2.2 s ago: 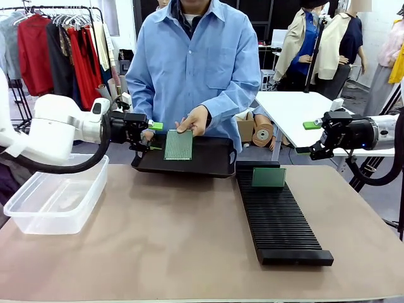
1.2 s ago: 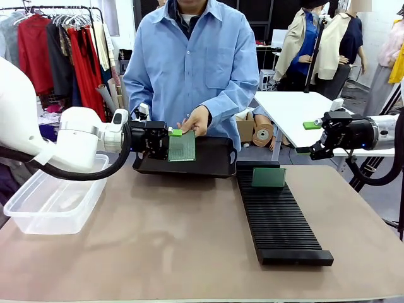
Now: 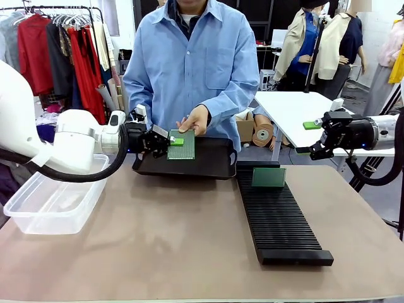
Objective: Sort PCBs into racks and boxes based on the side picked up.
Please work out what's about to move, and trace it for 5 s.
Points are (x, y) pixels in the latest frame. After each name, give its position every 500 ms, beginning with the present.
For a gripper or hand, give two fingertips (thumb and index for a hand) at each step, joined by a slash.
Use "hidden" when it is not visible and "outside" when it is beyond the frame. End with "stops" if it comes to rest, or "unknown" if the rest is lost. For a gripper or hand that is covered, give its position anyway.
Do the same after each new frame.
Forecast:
green circuit board: (181, 145) (181, 145) (181, 145) (181, 145) (181, 145) (181, 145) (181, 145) (181, 145) (157, 139) (119, 148) (101, 156)
hand on the left: (143, 151)/(140, 157) (143, 152)/(140, 158) (143, 152)/(139, 158) (140, 151)/(136, 157) (137, 151)/(134, 157) (136, 154)/(133, 160) (134, 157)/(132, 163) (136, 152)/(133, 158) (138, 151)/(135, 157) stops
hand on the right: (179, 131)/(183, 134) (179, 131)/(183, 134) (179, 131)/(183, 134) (210, 139)/(213, 147) (233, 148)/(231, 156) (231, 152)/(226, 157) (231, 153)/(226, 160) (232, 148)/(227, 155) stops
robot's left gripper: (184, 143)/(184, 143) (184, 144)/(184, 144) (184, 144)/(184, 144) (184, 144)/(184, 144) (184, 144)/(184, 144) (184, 144)/(184, 144) (184, 144)/(184, 144) (184, 144)/(184, 144) (162, 135)/(162, 135) (126, 146)/(126, 147) (89, 159)/(89, 159)

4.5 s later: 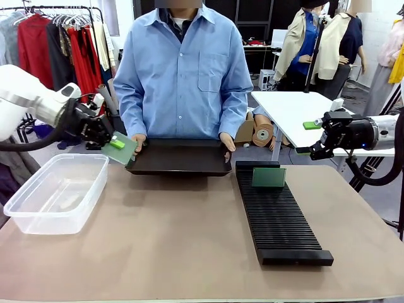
green circuit board: (119, 148) (101, 156) (82, 163) (68, 170) (75, 179) (79, 187) (80, 190) (77, 199) stops
robot's left gripper: (126, 146)/(126, 147) (89, 159)/(89, 159) (71, 164)/(70, 165) (71, 169)/(70, 169) (77, 177)/(77, 177) (83, 189)/(82, 189) (84, 190)/(82, 191) (82, 180)/(70, 183) (78, 171)/(57, 176) stops

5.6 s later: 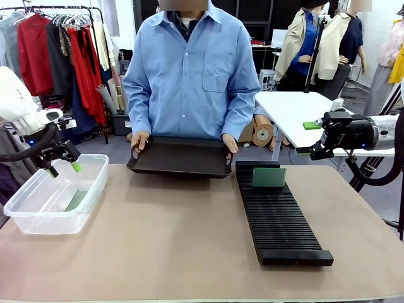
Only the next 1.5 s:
robot's left gripper: (78, 171)/(57, 176) (80, 153)/(61, 162) (82, 140)/(72, 158) (77, 122)/(75, 145)

